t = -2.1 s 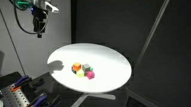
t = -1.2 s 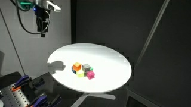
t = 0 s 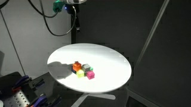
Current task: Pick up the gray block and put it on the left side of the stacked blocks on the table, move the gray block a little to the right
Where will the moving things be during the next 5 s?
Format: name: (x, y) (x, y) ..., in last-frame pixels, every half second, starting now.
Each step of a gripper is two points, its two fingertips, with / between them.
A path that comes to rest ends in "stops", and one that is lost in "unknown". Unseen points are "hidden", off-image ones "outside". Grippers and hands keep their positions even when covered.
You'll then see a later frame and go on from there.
gripper: (78, 32)/(76, 27) (85, 39)/(86, 34) (90, 43)/(91, 38) (91, 48)/(93, 43) (90, 49)/(92, 44) (90, 49)/(92, 44) (90, 52)/(91, 47) (89, 57)/(89, 52) (88, 62)/(86, 57) (87, 65)/(86, 60) (88, 66)/(86, 61)

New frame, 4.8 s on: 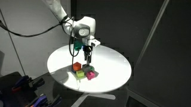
gripper: (88, 66)/(86, 61) (88, 65)/(86, 60) (87, 66)/(85, 61) (88, 67)/(86, 62) (88, 67)/(86, 62) (88, 68)/(85, 63) (88, 69)/(86, 64) (88, 69)/(86, 64) (88, 70)/(86, 65) (88, 70)/(87, 67) (89, 70)/(88, 67)

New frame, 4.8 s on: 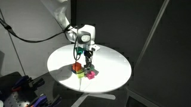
gray block: (87, 69) (87, 67) (87, 64) (85, 62) (81, 60) (77, 59) (73, 58) (72, 56) stops
gripper: (88, 70)/(87, 67) (90, 68)/(89, 66) (90, 66)/(89, 63) (87, 62)/(85, 60) (83, 60)/(80, 59) (79, 59)/(76, 57) (75, 58)/(73, 56) (73, 56)/(71, 54) stops

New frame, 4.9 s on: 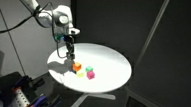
gray block: (71, 56) (70, 56) (69, 56) (69, 56) (70, 57) (71, 58) (72, 59) (73, 61) (73, 62) (73, 62) (73, 63)
gripper: (72, 56)/(70, 55) (70, 56)/(68, 55) (70, 56)/(68, 54) (71, 56)/(68, 55) (71, 56)/(69, 55) (72, 58)/(70, 56) (73, 59)/(71, 58) (74, 60)/(71, 59) (74, 61)/(72, 60) stops

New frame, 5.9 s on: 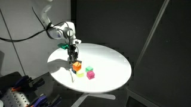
gripper: (75, 62)/(71, 60) (76, 60)/(72, 57) (76, 56)/(71, 54) (73, 54)/(70, 52) (72, 54)/(68, 52) (73, 54)/(69, 52) (72, 55)/(69, 52) (72, 56)/(68, 53) (71, 57)/(68, 54) stops

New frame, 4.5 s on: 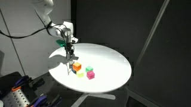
gripper: (71, 58)/(67, 54) (71, 58)/(67, 55) (71, 59)/(67, 56) (71, 60)/(67, 57) (71, 61)/(67, 57) (71, 61)/(68, 58) (72, 61)/(68, 58) (73, 61)/(69, 58) (73, 61)/(70, 58) (73, 60)/(70, 57) (72, 57)/(69, 54)

